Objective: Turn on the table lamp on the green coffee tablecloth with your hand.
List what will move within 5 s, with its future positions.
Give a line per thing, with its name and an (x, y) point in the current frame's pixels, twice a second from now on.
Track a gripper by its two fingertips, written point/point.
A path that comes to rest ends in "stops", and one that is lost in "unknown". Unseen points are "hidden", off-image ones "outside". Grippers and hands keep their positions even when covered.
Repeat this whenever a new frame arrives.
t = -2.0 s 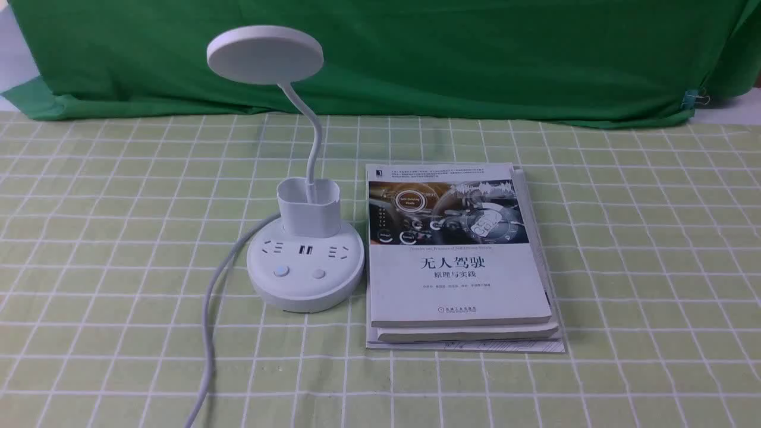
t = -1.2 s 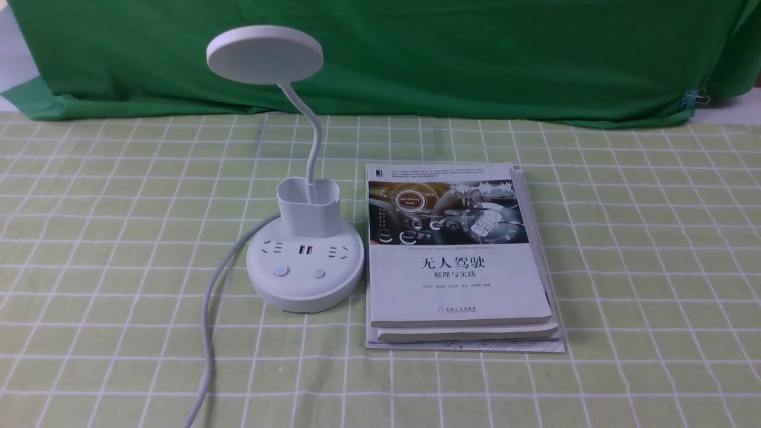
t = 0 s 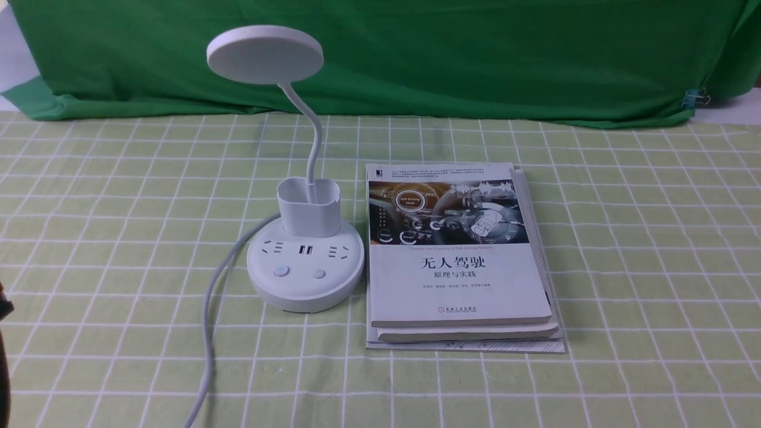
robot's left gripper: outside outside outside (191, 252)/(193, 252) (303, 252)/(304, 252) (320, 255)/(322, 256) (324, 263)/(326, 264) (319, 271)/(321, 271) (324, 264)/(326, 265) (324, 272)/(325, 272) (327, 273)/(329, 274)

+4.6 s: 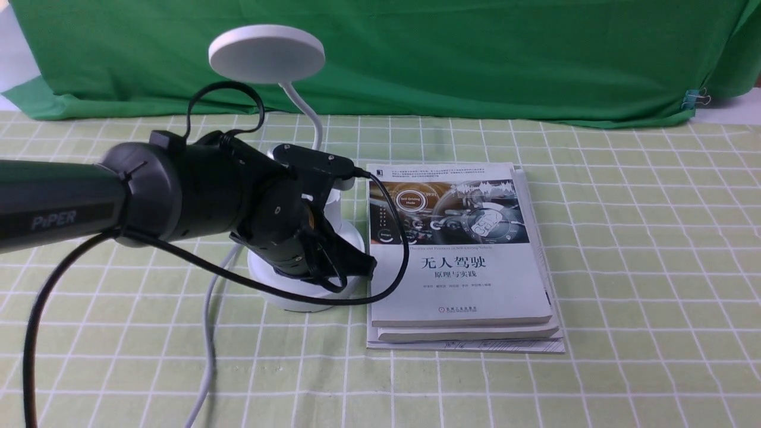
robot's left gripper: (324, 273)/(326, 274) (325, 272)/(327, 272) (264, 291)/(265, 291) (142, 359)/(145, 360) (123, 356)/(126, 357) (102, 353)/(104, 354) (28, 362)/(30, 362) (50, 375)/(52, 375) stops

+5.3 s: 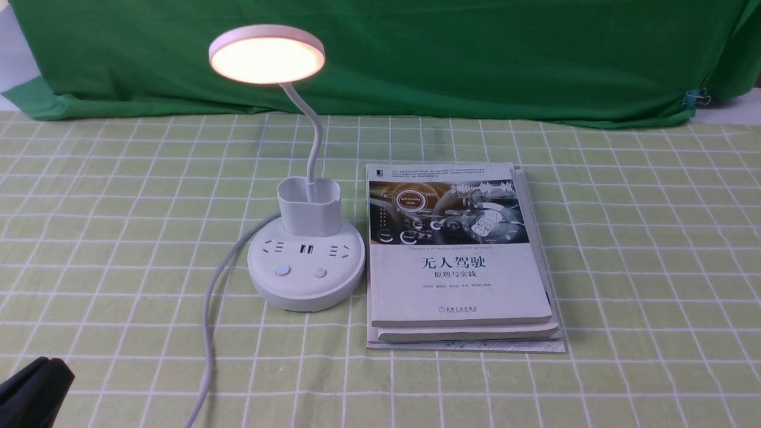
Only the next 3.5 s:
robot's left gripper: (47, 374)/(53, 375) (47, 374)/(53, 375) (46, 373)/(54, 375) (45, 373)/(55, 375) (44, 373)/(56, 375) outside outside outside

